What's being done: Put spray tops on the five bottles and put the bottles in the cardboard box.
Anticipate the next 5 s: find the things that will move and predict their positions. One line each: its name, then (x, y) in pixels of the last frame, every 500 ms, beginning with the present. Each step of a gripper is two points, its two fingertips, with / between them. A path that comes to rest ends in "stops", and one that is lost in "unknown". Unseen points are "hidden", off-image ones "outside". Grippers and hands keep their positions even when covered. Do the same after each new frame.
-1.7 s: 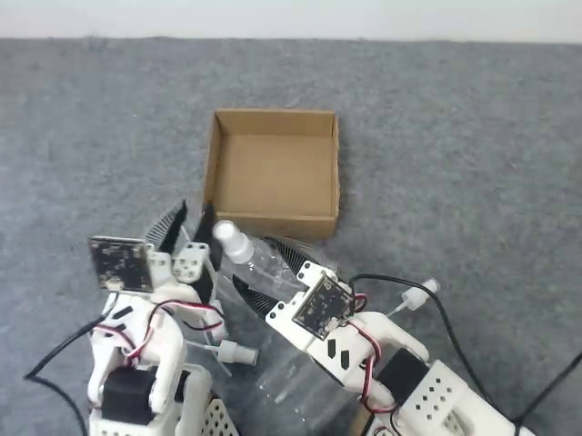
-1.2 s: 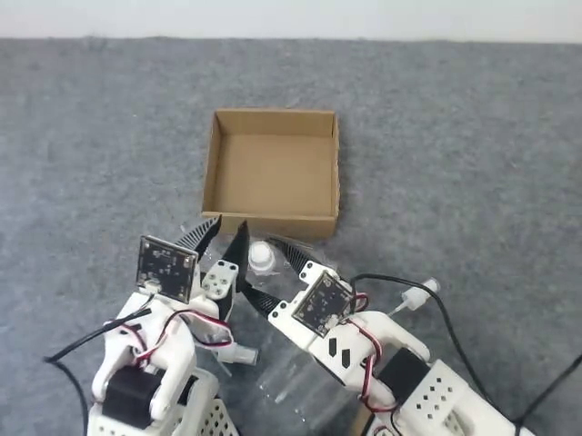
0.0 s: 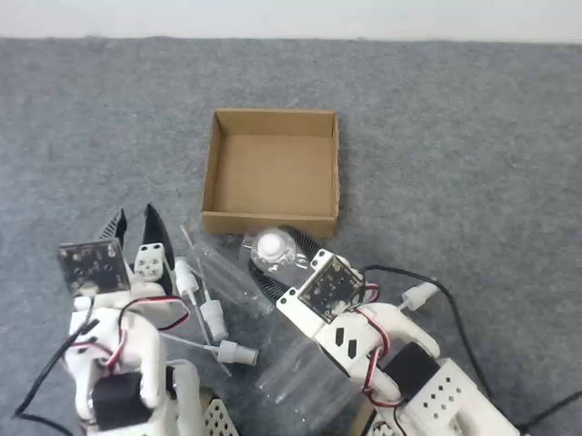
clear bottle with white spray top: (276, 256) (253, 218) (231, 180) (215, 148) (219, 138) (223, 129) (227, 121) (233, 121) (238, 121) stops
left gripper: (123, 208)/(148, 203) (113, 215)/(138, 207) (104, 221)/(127, 211) (96, 226)/(119, 214) stops
right gripper: (248, 261)/(278, 227) (225, 222)/(256, 191) (202, 183)/(233, 156) (184, 150)/(217, 126) (192, 139)/(225, 119) (199, 129)/(232, 113) (206, 122)/(240, 108) (213, 129)/(246, 115) (220, 135)/(253, 121) (229, 143)/(263, 129) (241, 154)/(275, 139)

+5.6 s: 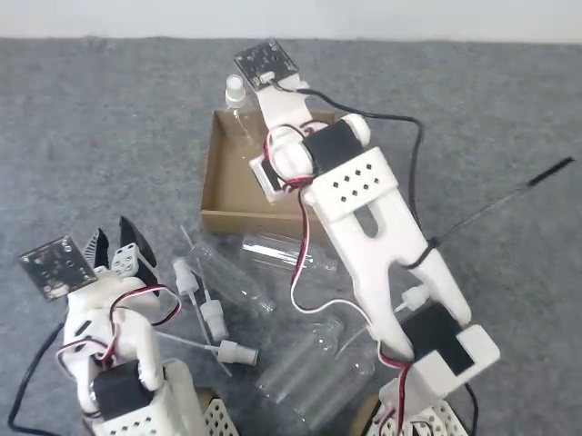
clear plastic bottle: (289, 254) (289, 254) (289, 254) (289, 254) (289, 254) (289, 254) hidden hidden hidden hidden (287, 268)
left gripper: (99, 227)/(122, 216) (100, 228)/(123, 217) (100, 228)/(123, 217) (95, 230)/(118, 218) (84, 233)/(106, 220) stops
right gripper: (256, 166)/(291, 151) (275, 194)/(311, 178) (295, 221)/(332, 206) (300, 256)/(335, 239) (282, 290)/(315, 269) (269, 295)/(301, 271) (263, 282)/(293, 256) (264, 276)/(292, 248) (271, 275)/(296, 245) (280, 286)/(301, 254) (293, 299)/(312, 268)

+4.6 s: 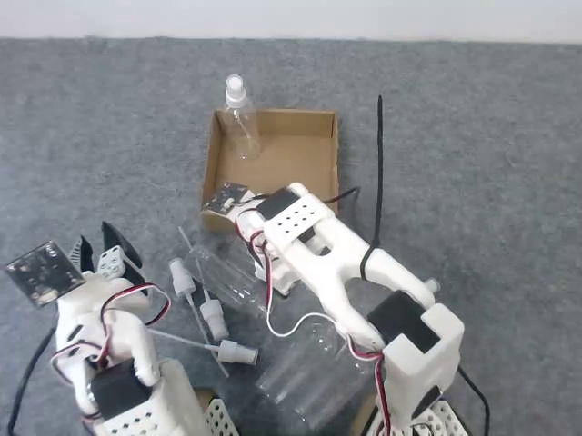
clear plastic bottle: hidden (287, 268) (297, 269) (331, 254) hidden hidden hidden hidden (427, 240) stops
right gripper: (283, 291)/(303, 259) (296, 301)/(314, 271) (306, 303)/(325, 273) (333, 285)/(356, 260) (360, 255)/(392, 244) (386, 234)/(417, 239) (408, 224)/(434, 243) (405, 233)/(430, 254) (399, 237)/(426, 258) (394, 232)/(422, 254) (390, 229)/(423, 251)

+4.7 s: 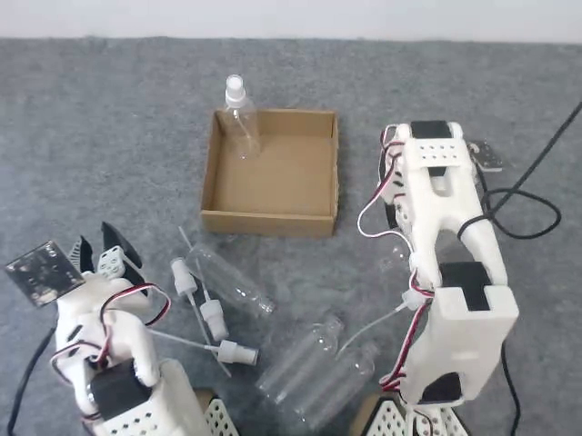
right gripper: (393, 228)/(421, 251) (387, 230)/(424, 251) (382, 231)/(427, 252) (379, 233)/(405, 241) (383, 227)/(396, 228) (389, 228)/(402, 219) (406, 243)/(416, 223) (416, 262)/(421, 223) (411, 274)/(419, 230) (416, 269)/(424, 230) (415, 261)/(435, 229)

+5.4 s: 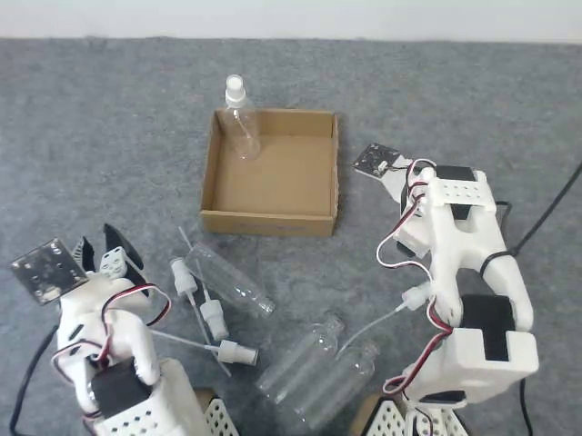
clear plastic bottle: hidden hidden hidden hidden (436, 231) (438, 223) (444, 220) (452, 219) (463, 219) (477, 222) (485, 224)
left gripper: (84, 236)/(105, 223) (84, 236)/(105, 223) (84, 236)/(105, 223) (84, 236)/(105, 223) (84, 236)/(105, 223) (84, 236)/(105, 223) (84, 236)/(105, 223) (82, 235)/(104, 223) (92, 234)/(115, 225) (129, 237)/(153, 238) (153, 251)/(178, 261)
right gripper: (411, 257)/(438, 231) (410, 260)/(431, 228) (417, 263)/(431, 227) (421, 266)/(431, 229) (421, 261)/(430, 226) (423, 252)/(434, 219) (427, 249)/(446, 222) (431, 245)/(459, 225) (438, 236)/(473, 227) (454, 232)/(490, 229) (463, 229)/(500, 231)

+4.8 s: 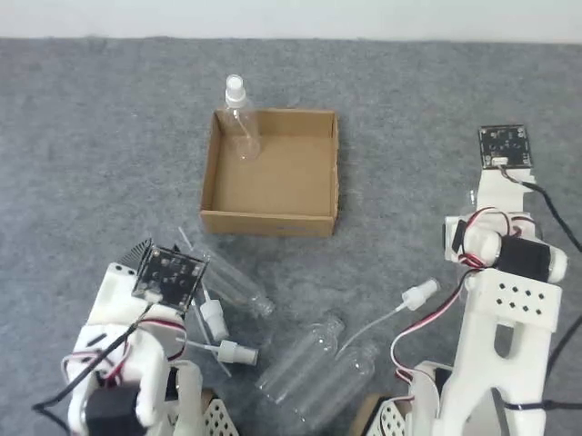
clear plastic bottle: (485, 224) (485, 224) (485, 224) (484, 226) (483, 227) (482, 227) (459, 221) (402, 208) (347, 197) (308, 199) (287, 216)
white spray top with tube: (193, 299) (193, 299) (193, 299) (191, 300) (178, 304) (163, 293) (154, 272) (143, 246) (126, 210) (111, 181) (128, 170)
left gripper: (151, 239)/(176, 245) (155, 266)/(181, 278) (157, 275)/(186, 282) (158, 275)/(188, 277) (160, 279)/(182, 280) (155, 267)/(172, 267) (141, 243)/(159, 242) (119, 214)/(137, 211) (92, 182)/(112, 173) (74, 162)/(99, 148) (86, 157)/(111, 139)
right gripper: (463, 229)/(500, 231) (463, 229)/(500, 231) (463, 229)/(500, 231) (462, 230)/(499, 232) (461, 232)/(498, 233) (460, 231)/(497, 233) (436, 229)/(474, 228) (377, 218)/(415, 209) (320, 202)/(357, 187) (282, 201)/(318, 182) (263, 219)/(299, 193)

